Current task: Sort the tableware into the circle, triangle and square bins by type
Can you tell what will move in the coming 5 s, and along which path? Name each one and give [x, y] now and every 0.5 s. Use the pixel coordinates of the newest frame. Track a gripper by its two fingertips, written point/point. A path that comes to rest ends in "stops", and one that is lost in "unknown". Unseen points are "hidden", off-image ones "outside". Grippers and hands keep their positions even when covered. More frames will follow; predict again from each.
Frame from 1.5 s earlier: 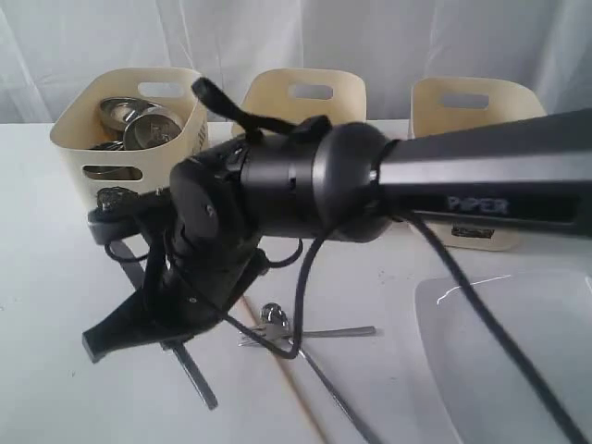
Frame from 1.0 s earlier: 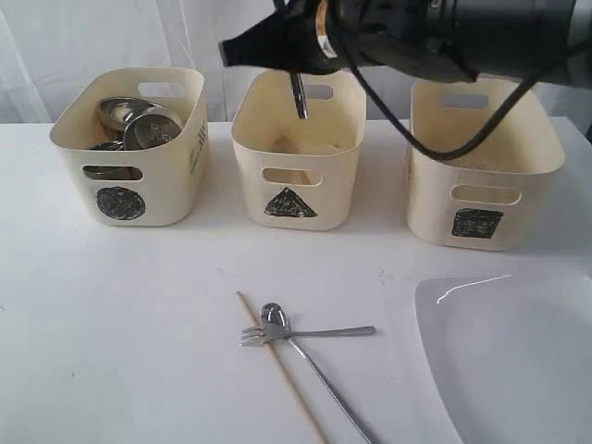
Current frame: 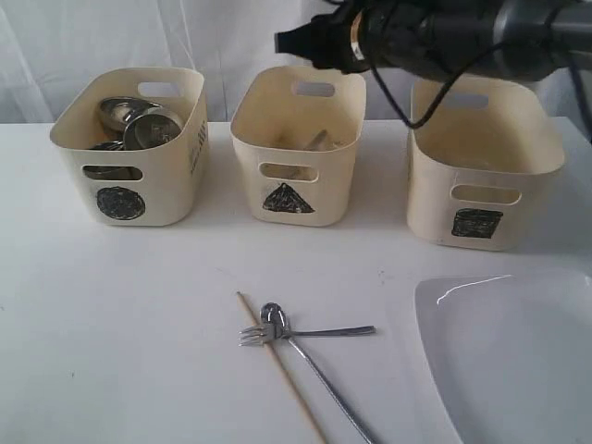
metal fork: [305, 334] [305, 334] [305, 334] [305, 334] [302, 324] [301, 233] [299, 143] [297, 92] [295, 165] hidden hidden
robot's right gripper: [315, 42]/[345, 41] [306, 225]/[309, 222] [288, 340]/[285, 307] [305, 342]/[301, 319] [302, 335]/[301, 330] [295, 306]/[294, 303] [248, 47]/[250, 43] [279, 66]/[289, 60] [278, 56]/[302, 44] [312, 287]/[312, 287] [279, 335]/[285, 331]

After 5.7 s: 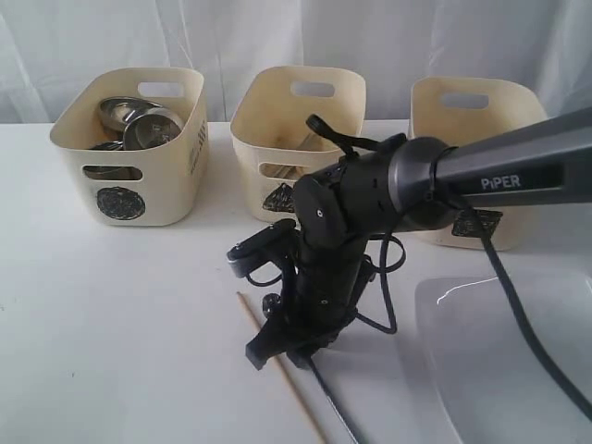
long metal spoon: [313, 367] [309, 322] [268, 144] [282, 68] [304, 120] [300, 163] stops
wooden chopstick: [283, 369] [283, 369] [283, 369] [283, 369] [283, 369] [283, 369] [283, 369] [283, 369] [284, 269] [285, 169] [286, 68]
robot's right gripper: [292, 364]/[316, 343] [303, 355]/[306, 352] [238, 91]/[243, 88] [268, 38]/[271, 36] [286, 69]/[320, 62] [319, 91]/[334, 88] [250, 289]/[250, 288] [236, 359]/[265, 334] [249, 352]/[257, 344] [191, 163]/[196, 159] outside

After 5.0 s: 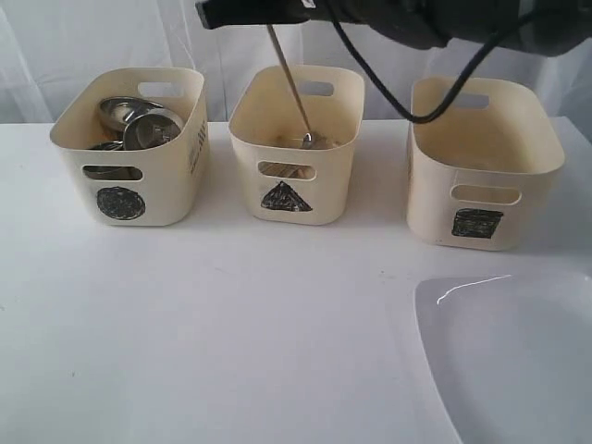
wooden chopstick: [286, 68] [278, 63] [274, 66] [285, 98] [294, 117] stops
robot's right gripper: outside [257, 35]/[261, 33] outside [281, 22]/[307, 10] [416, 29]/[416, 29] outside [552, 268]/[560, 265] [542, 254]/[577, 239] [580, 287]/outside outside [546, 299]/[568, 293]

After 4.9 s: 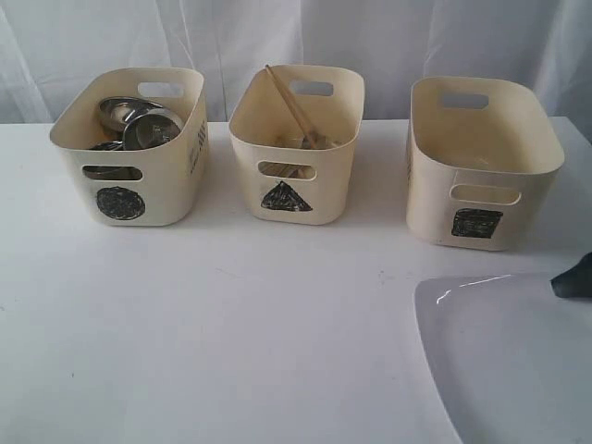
white square plate: [529, 366] [493, 372] [470, 388] [471, 391] [465, 395] [452, 401] [438, 364] [425, 341] [394, 282] [385, 211] [379, 106]
robot's right gripper: [552, 297]/[578, 291] [547, 321]/[557, 315] [536, 330]/[539, 327] [526, 330]/[535, 322] [513, 348]/[517, 340] [514, 345]/[517, 339] [500, 285]/[502, 284] [489, 262]/[491, 262] [478, 208]/[480, 208] [483, 142]/[485, 143] [494, 42]/[496, 44]

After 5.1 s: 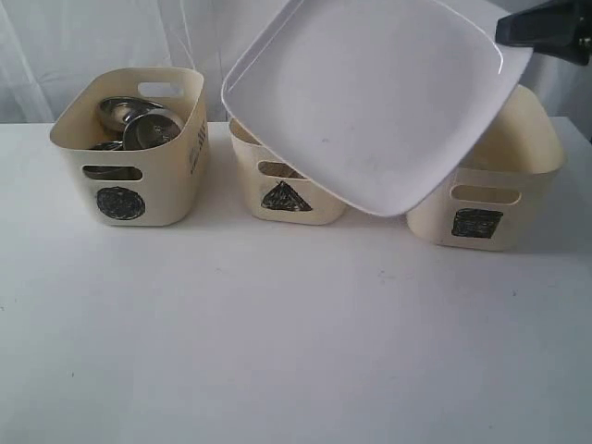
white square plate: [377, 85] [481, 48] [521, 25] [538, 21] [512, 44] [487, 74] [472, 108] [465, 120] stops
cream bin with square mark: [482, 164] [482, 164] [482, 164] [482, 164] [476, 161] [467, 156] [457, 158] [449, 161] stops
robot's right gripper: [499, 30]/[501, 33] outside outside outside outside [562, 30]/[566, 29] [536, 67]/[540, 65] [521, 78]/[536, 76] outside outside outside

